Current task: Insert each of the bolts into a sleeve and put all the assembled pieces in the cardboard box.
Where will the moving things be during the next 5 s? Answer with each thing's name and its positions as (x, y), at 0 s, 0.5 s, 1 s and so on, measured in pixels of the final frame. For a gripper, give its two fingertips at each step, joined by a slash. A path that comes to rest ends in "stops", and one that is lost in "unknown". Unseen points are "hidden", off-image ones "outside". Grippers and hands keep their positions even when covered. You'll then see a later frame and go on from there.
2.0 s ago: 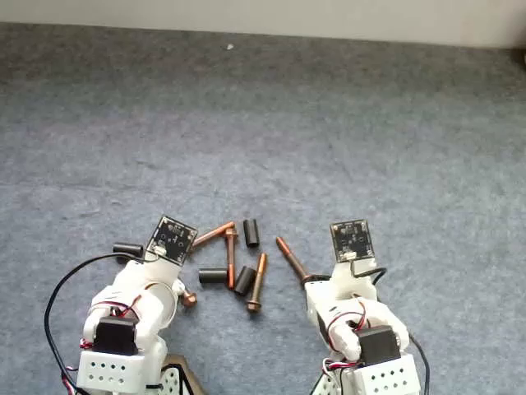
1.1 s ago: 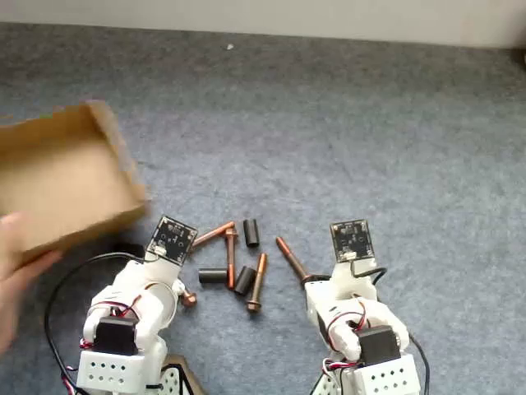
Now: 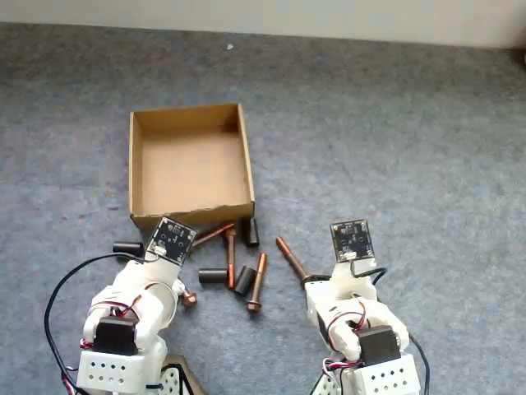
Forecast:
left gripper: (161, 272)/(168, 275) (161, 272)/(168, 275) (154, 265)/(161, 268) (118, 258)/(126, 260) (119, 259)/(127, 261) (119, 259)/(127, 261) (119, 259)/(127, 261) (120, 259)/(128, 260) (99, 253)/(107, 254) (81, 211)/(89, 211) (105, 176)/(113, 177)
right gripper: (314, 278)/(323, 276) (314, 278)/(323, 276) (325, 262)/(334, 261) (333, 233)/(344, 231) (289, 225)/(308, 218) (268, 230)/(286, 224) (247, 235)/(265, 230) (254, 220)/(271, 215) (294, 214)/(311, 211) (333, 217)/(349, 217) (344, 218)/(360, 219)

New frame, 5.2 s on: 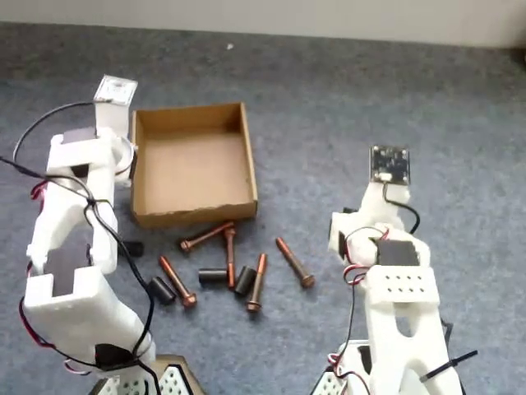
cardboard box: (195, 165) (231, 160) stops
copper bolt: (231, 258) (231, 258) (231, 258) (231, 258) (231, 258) (231, 258) (231, 258) (231, 258) (240, 235) (235, 213) (212, 194)
left gripper: (123, 170)/(131, 171) (168, 156)/(175, 159) (173, 148)/(180, 151) (206, 205)/(224, 211) (215, 236)/(238, 240) (217, 243)/(240, 246) (219, 247)/(241, 248) (225, 245)/(237, 245) (234, 220)/(246, 220) (227, 195)/(240, 194) (199, 178)/(214, 173)
right gripper: (344, 218)/(360, 219) (342, 223)/(358, 224) (342, 223)/(358, 224) (342, 223)/(358, 224) (342, 223)/(358, 224) (342, 223)/(358, 224) (342, 223)/(358, 224) (342, 223)/(358, 224) (342, 223)/(358, 224) (338, 222)/(354, 223) (318, 223)/(336, 222)

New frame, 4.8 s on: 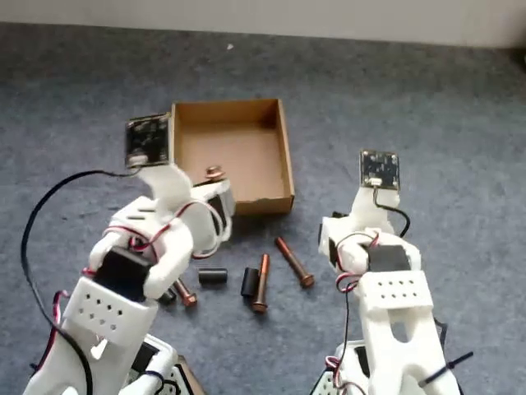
black sleeve: (339, 222) (308, 224) (262, 232) (239, 237) (238, 240) (238, 241) (241, 239) (250, 232) (260, 226) (271, 226) (282, 226)
copper bolt: (219, 198) (202, 188) (195, 183) (203, 186) (213, 193) (219, 202) (229, 213) (244, 219) (260, 225) (271, 225) (282, 224)
left gripper: (209, 180)/(224, 177) (185, 174)/(200, 167) (178, 171)/(193, 163) (187, 173)/(203, 166) (198, 179)/(215, 172) (204, 189)/(220, 183) (211, 202)/(228, 198) (220, 207)/(236, 208) (229, 212)/(245, 218) (195, 223)/(209, 228) (160, 234)/(173, 237)
right gripper: (332, 221)/(348, 221) (298, 227)/(316, 223) (250, 236)/(269, 225) (228, 241)/(247, 227) (227, 246)/(243, 227) (227, 247)/(243, 228) (230, 245)/(248, 226) (239, 237)/(259, 220) (248, 229)/(270, 215) (259, 226)/(281, 216) (270, 223)/(291, 218)

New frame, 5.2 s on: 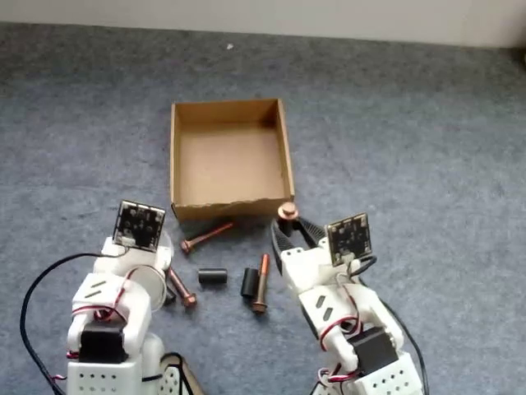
black sleeve: (286, 225) (276, 197) (254, 162) hidden hidden (275, 175) stops
copper bolt: (286, 224) (276, 195) (254, 161) hidden hidden (275, 174) stops
black sleeve: (250, 282) (250, 282) (250, 282) (250, 282) (250, 282) (250, 282) hidden hidden hidden hidden (311, 230)
left gripper: (146, 239)/(159, 241) (144, 257)/(152, 259) stops
right gripper: (275, 222)/(296, 218) (264, 196)/(285, 191) (243, 163)/(263, 159) (254, 170)/(275, 165) (260, 180)/(286, 174) (246, 240)/(271, 236) (242, 263)/(265, 259) (242, 274)/(261, 270) (243, 279)/(261, 275) (252, 263)/(270, 261) (301, 229)/(320, 232)

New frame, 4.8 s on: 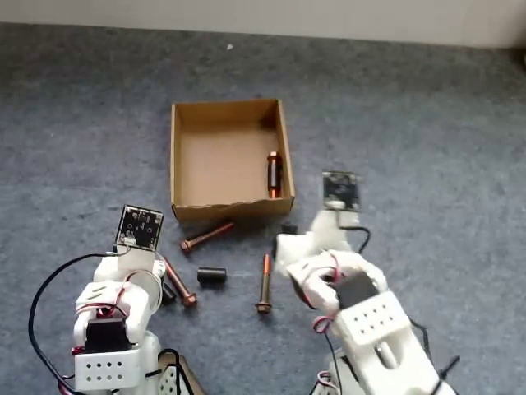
black sleeve: (288, 236) (344, 221) (393, 210) (440, 212) (440, 212) (440, 212) (440, 212) (440, 212) (440, 212) (410, 216) (346, 223)
copper bolt: (265, 284) (265, 284) (265, 284) (265, 284) (265, 284) (265, 284) (265, 284) (257, 294) stops
left gripper: (143, 259)/(151, 262) (138, 250)/(146, 253) (154, 216)/(164, 221) (220, 228)/(221, 245) (278, 242)/(272, 263) (291, 249)/(281, 267) (296, 260)/(288, 270) (292, 260)/(286, 271) (266, 248)/(262, 260) (235, 224)/(237, 234) (211, 196)/(222, 202)
right gripper: (279, 237)/(298, 236) (335, 217)/(353, 225) (385, 204)/(399, 217) (431, 204)/(442, 221) (431, 204)/(442, 221) (431, 204)/(442, 221) (431, 204)/(442, 221) (431, 204)/(442, 221) (431, 204)/(442, 221) (401, 210)/(414, 221) (336, 222)/(354, 223)

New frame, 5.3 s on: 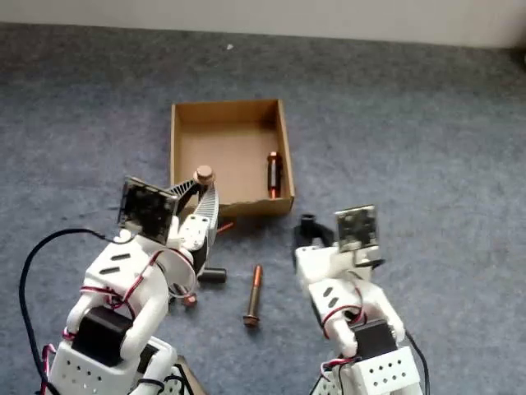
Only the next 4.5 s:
black sleeve: (307, 227) (246, 230) (244, 220) (240, 224) (237, 227) (240, 226) (238, 224) (237, 221) (240, 223) (253, 226)
copper bolt: (205, 193) (206, 178) (228, 188) (225, 195) (225, 202) (231, 205) (225, 201) (228, 203) (236, 216) (252, 224)
left gripper: (196, 179)/(213, 183) (195, 159)/(214, 159) (216, 170)/(236, 172) (213, 178)/(234, 177) (212, 185)/(234, 183) (219, 188)/(241, 188) (210, 184)/(233, 184) (214, 186)/(236, 185) (222, 189)/(248, 196) (197, 190)/(222, 196)
right gripper: (297, 229)/(317, 225) (233, 233)/(252, 219) (234, 229)/(250, 209) (230, 233)/(244, 212) (227, 236)/(241, 215) (230, 235)/(245, 214) (228, 233)/(242, 211) (228, 230)/(242, 207) (231, 233)/(248, 207) (242, 230)/(261, 212)

